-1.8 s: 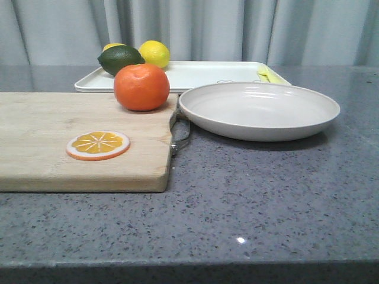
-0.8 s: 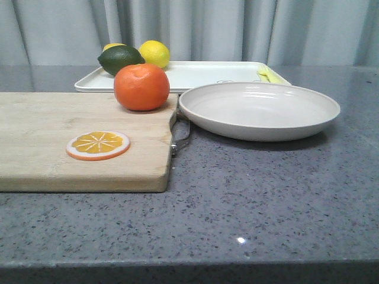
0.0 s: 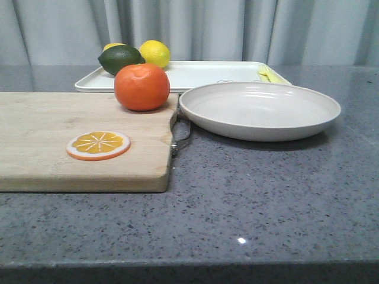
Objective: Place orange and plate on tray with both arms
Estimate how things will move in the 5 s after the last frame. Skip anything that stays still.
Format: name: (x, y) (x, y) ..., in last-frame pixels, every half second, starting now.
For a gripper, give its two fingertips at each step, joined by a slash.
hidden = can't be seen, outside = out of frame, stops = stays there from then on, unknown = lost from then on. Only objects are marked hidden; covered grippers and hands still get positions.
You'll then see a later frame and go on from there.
robot's left gripper: outside outside outside outside outside outside (138, 44)/(170, 48) (150, 63)/(181, 68) (153, 81)/(185, 84) (155, 90)/(186, 94) (156, 90)/(184, 94)

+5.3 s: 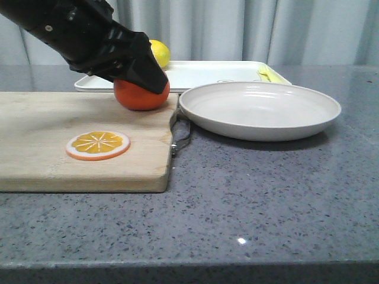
whole orange: (142, 87) (176, 59) (261, 44) (263, 86) (263, 95) (262, 99) stops
robot's left gripper: (157, 91)/(184, 94) (173, 54)/(203, 52) (277, 42)/(314, 44) (284, 82)/(318, 89) (281, 85)/(319, 97) (277, 63)/(318, 73) outside outside outside stops
robot's right gripper: outside outside outside outside outside outside outside outside outside outside (331, 60)/(366, 70)

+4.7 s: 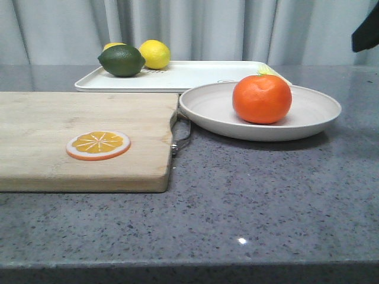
whole orange: (262, 99) (262, 99) (262, 99) (262, 99) (263, 97) (252, 65) (224, 10) (203, 48) (207, 60) (206, 61) (204, 65)
round white plate: (259, 111) (259, 111) (259, 111) (260, 111) (260, 110) (249, 78) (219, 23) (198, 58) (203, 70) (203, 69) (200, 72)
robot's right gripper: (364, 38)/outside (322, 75)/(357, 85) (320, 95)/(351, 103) (322, 110)/(342, 115) (327, 108)/(331, 110) (321, 69)/(324, 70) (274, 8)/(277, 9) (246, 46)/(248, 47) (247, 64)/(249, 65) (247, 64)/(249, 65) (245, 68)/(247, 69)

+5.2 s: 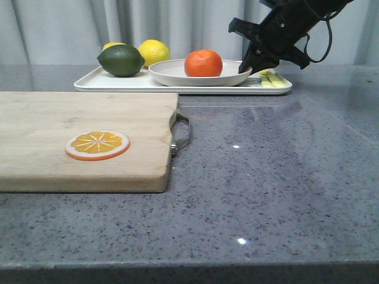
robot's right gripper: (243, 67)/(249, 70) outside/(262, 5) outside outside outside outside outside stops

